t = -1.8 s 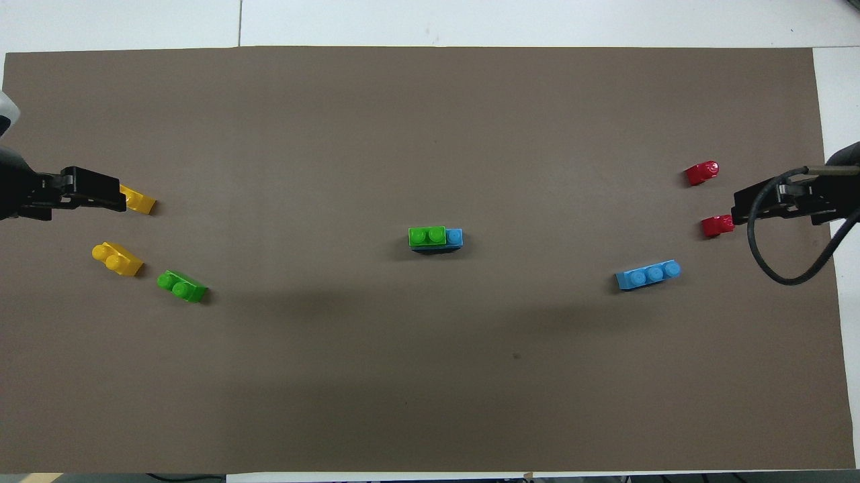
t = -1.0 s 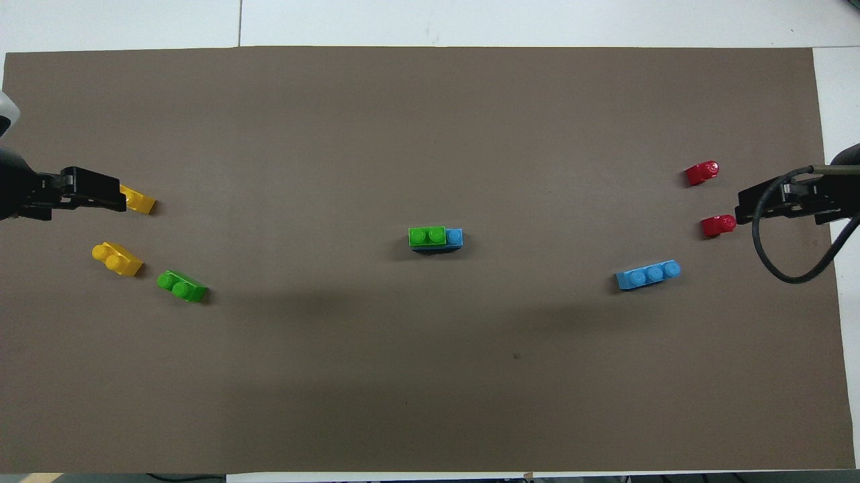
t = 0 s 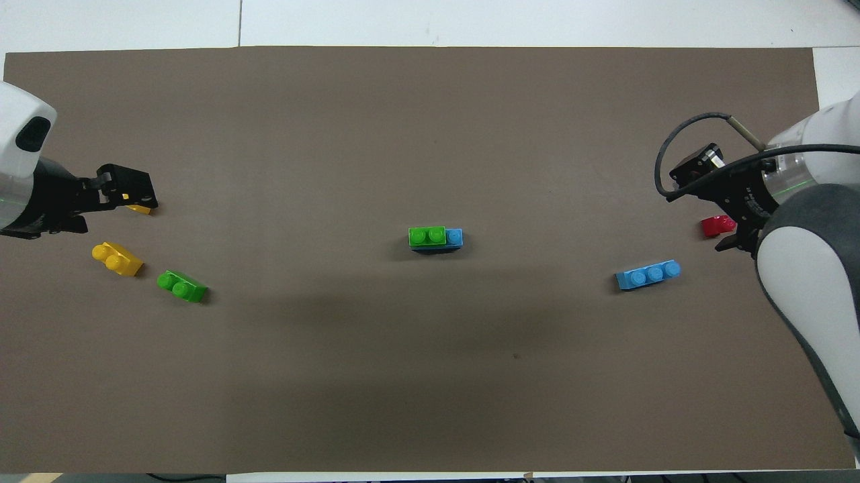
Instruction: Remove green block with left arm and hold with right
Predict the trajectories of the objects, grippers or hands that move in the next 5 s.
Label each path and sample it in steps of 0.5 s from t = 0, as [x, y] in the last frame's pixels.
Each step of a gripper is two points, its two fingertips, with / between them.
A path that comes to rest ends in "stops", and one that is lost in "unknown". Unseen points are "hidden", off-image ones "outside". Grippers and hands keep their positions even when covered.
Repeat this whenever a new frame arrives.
robot's left gripper: [147, 199]/[81, 222] [213, 187]/[171, 239] [265, 192]/[249, 254] [324, 211]/[318, 271] [369, 215]/[372, 272] [388, 201]/[396, 255] [403, 206]/[413, 255] [406, 202]/[417, 251] [407, 205]/[418, 252] stops
robot's right gripper: [721, 241]/[675, 197] [652, 240]/[623, 191] [593, 228]/[580, 178] [539, 226]/[531, 178] [505, 239]/[498, 193] [486, 241]/[480, 197] [470, 244]/[464, 200] [465, 247]/[459, 204] [454, 250]/[449, 208] [450, 246]/[446, 210] [450, 238]/[448, 220]

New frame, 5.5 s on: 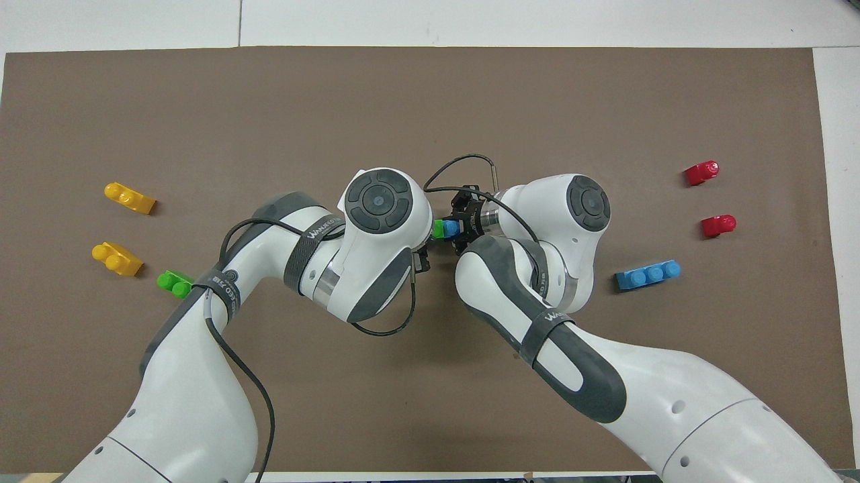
green block: [426, 229] [424, 225] [415, 219] [361, 206] [271, 204] [213, 214] [195, 226] [196, 230] [201, 228] stops
long blue block: [435, 231] [434, 228] [434, 227] [469, 213] [570, 184] [621, 195] [633, 199] stops
robot's left gripper: [410, 212]/[419, 252] [411, 219]/[415, 236] [403, 211]/[407, 229] [353, 198]/[355, 218] [255, 190]/[248, 208] [196, 201]/[183, 215] [195, 213]/[182, 226] [200, 213]/[187, 225] [203, 211]/[186, 227] [207, 201]/[171, 231] [181, 187]/[136, 215]
robot's right gripper: [449, 237]/[448, 220] [448, 234]/[447, 217] [447, 234]/[445, 217] [478, 218]/[476, 201] [588, 188]/[584, 171] [643, 201]/[639, 185] [644, 203]/[640, 186] [643, 205]/[640, 188] [645, 207]/[640, 185] [663, 207]/[655, 159] [714, 196]/[700, 140]

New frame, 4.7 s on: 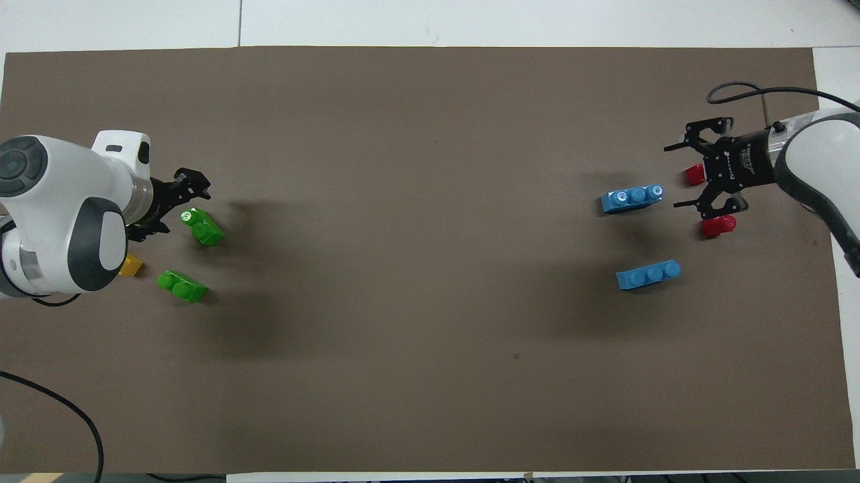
robot's left gripper: [201, 193]/[163, 224] [168, 192]/[116, 217] [128, 206]/[61, 221] [111, 210]/[39, 219] [105, 211]/[31, 218] stops
robot's right gripper: [677, 201]/[668, 150] [737, 194]/[716, 136] [813, 207]/[756, 173] [852, 218]/[780, 212] [839, 217]/[763, 217] [818, 201]/[745, 202] [806, 200]/[733, 203] [804, 204]/[732, 207] [801, 203]/[729, 207] [795, 202]/[724, 205] [790, 201]/[719, 205]

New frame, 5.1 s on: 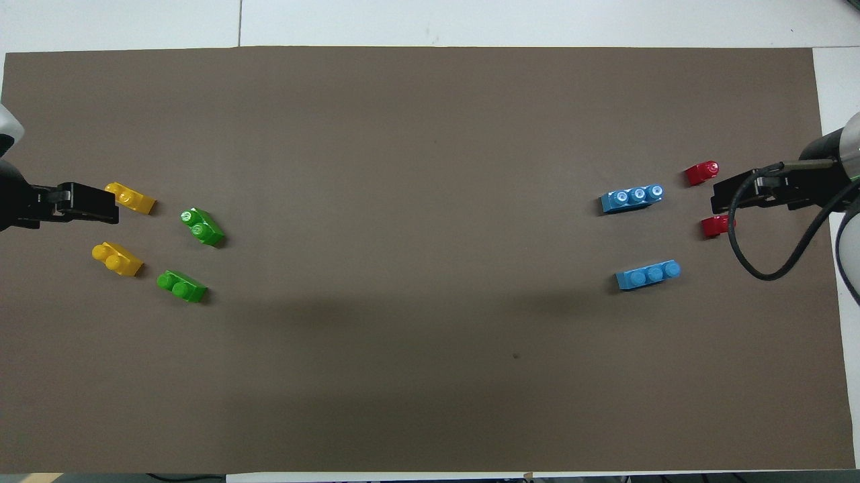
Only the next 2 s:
robot's left gripper: [109, 213]/[34, 218] [108, 211]/[34, 217] [97, 199]/[20, 205] stops

